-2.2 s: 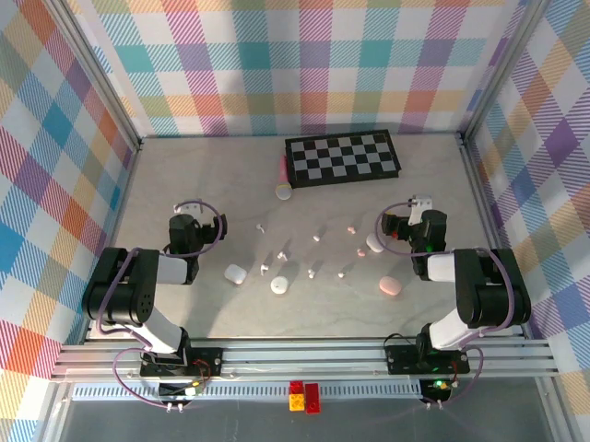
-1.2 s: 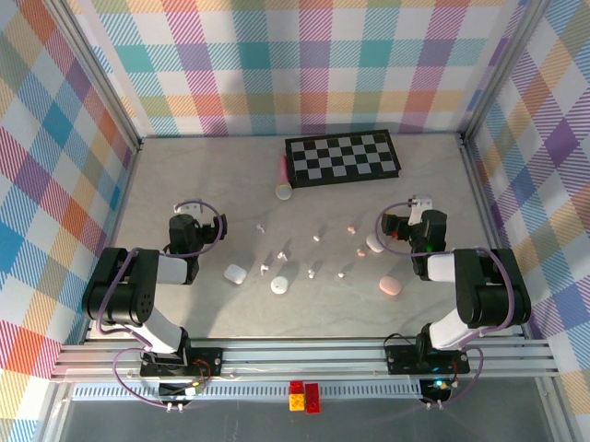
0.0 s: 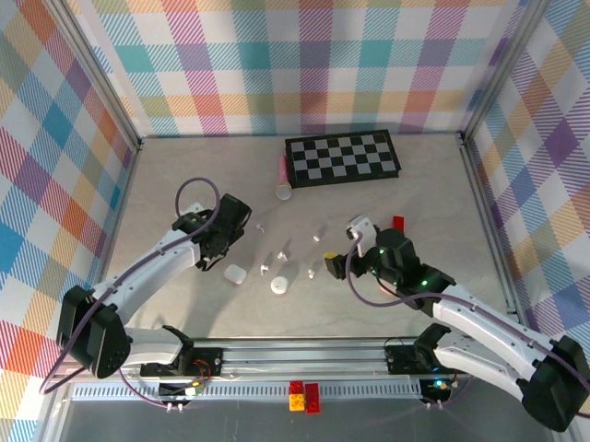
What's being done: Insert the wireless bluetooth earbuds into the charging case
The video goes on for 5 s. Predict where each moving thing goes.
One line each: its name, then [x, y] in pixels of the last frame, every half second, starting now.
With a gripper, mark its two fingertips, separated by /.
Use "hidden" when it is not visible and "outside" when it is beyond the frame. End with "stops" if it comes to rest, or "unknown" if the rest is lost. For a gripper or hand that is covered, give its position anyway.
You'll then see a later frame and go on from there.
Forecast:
white rectangular charging case: [235, 274] [235, 274] [235, 274] [235, 273] [234, 272] [248, 217] [270, 204] [293, 210] [309, 220] [314, 220] [320, 215]
robot's left gripper: [200, 251]/[227, 230] [217, 269]/[240, 247] [227, 279]/[245, 259] [231, 283]/[245, 267] [230, 277]/[239, 267] [241, 221]/[255, 219] [270, 194]/[280, 204] [291, 205]/[295, 220] [310, 215]/[311, 230] [311, 214]/[311, 229] [305, 197]/[318, 232]
robot's right gripper: [328, 253]/[354, 233] [303, 276]/[325, 250] [302, 276]/[325, 251] [303, 274]/[326, 249] [306, 268]/[331, 245] [334, 230]/[362, 227] [338, 220]/[364, 221] [322, 212]/[341, 212] [312, 219]/[327, 219] [315, 223]/[317, 223] [326, 220]/[329, 218]

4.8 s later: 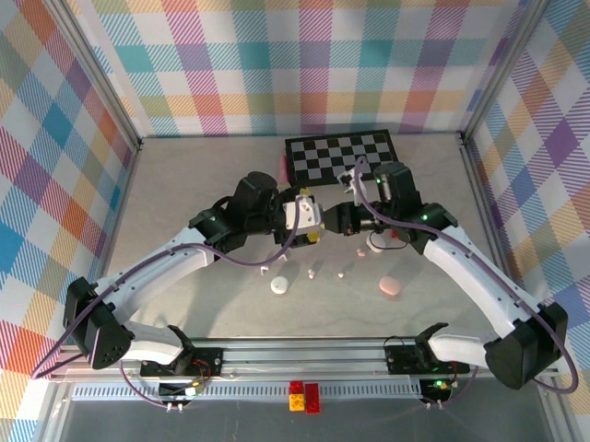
white rectangular charging case: [317, 216] [324, 214] [320, 217] [318, 217] [317, 215] [311, 216] [296, 220] [274, 215] [256, 212] stops
robot's left gripper: [312, 201]/[317, 232] [304, 201]/[316, 227] [316, 216]/[317, 232] [319, 222]/[319, 229] [319, 222]/[319, 228] [317, 225]/[318, 232] [296, 228]/[298, 233] [264, 211]/[267, 216] [258, 219]/[261, 224] stops
robot's right gripper: [319, 220]/[322, 220] [333, 219]/[335, 217] [330, 224]/[331, 221] [330, 222]/[330, 219] [329, 224]/[331, 214] [330, 201]/[344, 188] [338, 204]/[360, 202] [315, 235]/[333, 237] [275, 238]/[288, 237] [270, 248]/[281, 246] [273, 256]/[282, 255]

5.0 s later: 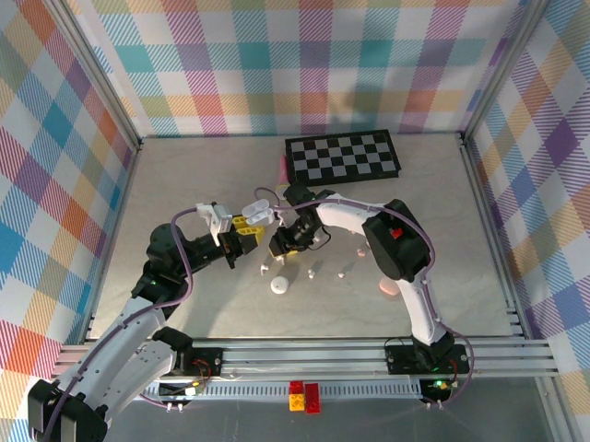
white rectangular charging case: [259, 214] [260, 214] [261, 214] [262, 215] [263, 219] [271, 224] [275, 228] [276, 229] [276, 230] [275, 228] [272, 218]
white stemmed earbud: [281, 259] [281, 259] [280, 260] [285, 262] [308, 229] [318, 205] [293, 213] [283, 223] [280, 230] [279, 231] [278, 222]
robot's left gripper: [260, 222]/[263, 227] [260, 221]/[263, 226] [261, 222]/[264, 226] [262, 223]/[265, 228] [264, 227]/[266, 232] [271, 232]/[273, 236] [274, 236]/[276, 241] [275, 237]/[276, 242] [275, 237]/[276, 242] [274, 237]/[276, 242] [273, 226]/[275, 231]
robot's right gripper: [273, 257]/[282, 255] [275, 258]/[282, 257] [276, 260]/[282, 258] [284, 258]/[288, 257] [308, 224]/[312, 222] [318, 205]/[321, 201] [294, 212]/[296, 207] [286, 224]/[287, 219] [285, 230]/[286, 224] [286, 234]/[289, 218] [318, 221]/[331, 212]

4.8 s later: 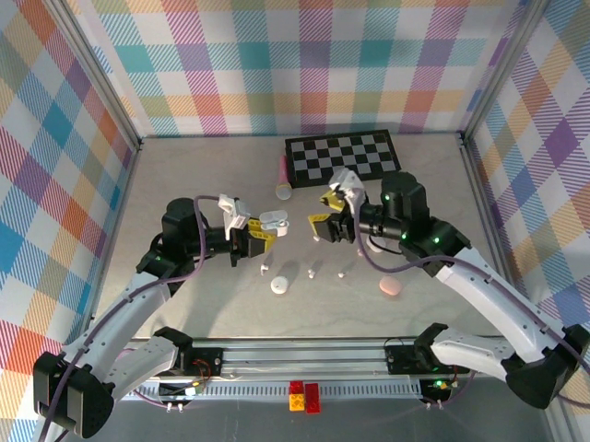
white rectangular charging case: [274, 224] [270, 209] [264, 206] [254, 202] [251, 201] [252, 201] [251, 202] stops
white stemmed earbud: [279, 227] [276, 213] [270, 210] [260, 206] stops
white stemmed earbud: [264, 269] [264, 269] [264, 269] [264, 269] [264, 269] [264, 270] [266, 268] [269, 265] [292, 242] [313, 235] [325, 261]
robot's left gripper: [273, 231]/[275, 236] [271, 217]/[273, 223] [268, 216]/[270, 222] [255, 209]/[257, 214] [253, 208]/[255, 213] [253, 209]/[255, 214] [253, 209]/[255, 214] [251, 211]/[254, 216] stops
robot's right gripper: [310, 218]/[320, 201] [304, 231]/[317, 229] [264, 250]/[276, 250] [254, 258]/[265, 256] [254, 267]/[263, 264] [258, 272]/[267, 267] [261, 270]/[268, 267] [268, 266]/[272, 264] [290, 236]/[293, 234] [313, 219]/[318, 217] [328, 260]/[333, 258]

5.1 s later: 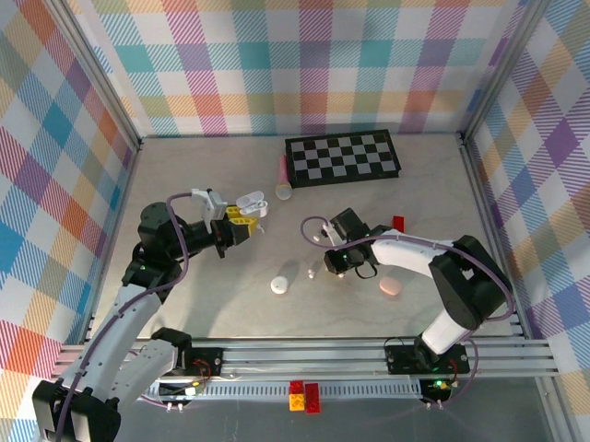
white rectangular charging case: [253, 206] [253, 207] [253, 207] [253, 208] [254, 209] [264, 211] [275, 214] [288, 217] [303, 221] stops
white stemmed earbud: [257, 209] [257, 210] [257, 210] [258, 211] [258, 212] [269, 214] [279, 216] [291, 219] [306, 224] hidden hidden
white stemmed earbud: [328, 268] [325, 267] [330, 265] [330, 266] [331, 266] [334, 248] [337, 231] [335, 215] [315, 211] [302, 215] [299, 215]
robot's left gripper: [253, 214]/[256, 219] [253, 215]/[256, 220] [253, 215]/[256, 220] [253, 217]/[256, 222] [254, 217]/[256, 222] [254, 217]/[256, 222] [268, 222]/[270, 227] [290, 224]/[292, 228] [304, 228]/[306, 233] stops
robot's right gripper: [329, 264]/[334, 262] [323, 264]/[337, 261] [326, 259]/[336, 261] [326, 261]/[334, 263] [327, 264]/[334, 265] [330, 262]/[333, 263] [339, 228]/[343, 227] [337, 212]/[341, 209] [318, 209]/[322, 205] [307, 213]/[310, 210] [302, 215]/[305, 211]

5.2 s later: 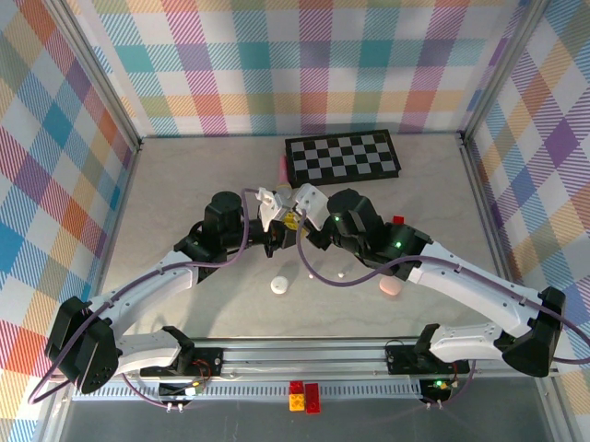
white rectangular charging case: [301, 216] [301, 216] [303, 216] [304, 218] [302, 221] [301, 224] [301, 227] [302, 234] [303, 232] [309, 223] [320, 221]
robot's left gripper: [304, 224]/[307, 229] [305, 225]/[308, 230] [305, 223]/[307, 228] [303, 225]/[305, 230] [302, 227]/[304, 233] [300, 227]/[302, 232] [295, 222]/[298, 227] [300, 238]/[301, 243] [301, 237]/[302, 242] [289, 212]/[301, 239] [273, 214]/[293, 239]
robot's right gripper: [301, 215]/[304, 211] [300, 220]/[304, 214] [301, 221]/[311, 208] [320, 199]/[339, 189] [308, 203]/[321, 203] [312, 209]/[324, 207] [316, 225]/[331, 212] [309, 236]/[313, 222] [309, 233]/[310, 228] [314, 223]/[316, 220] [320, 219]/[323, 220]

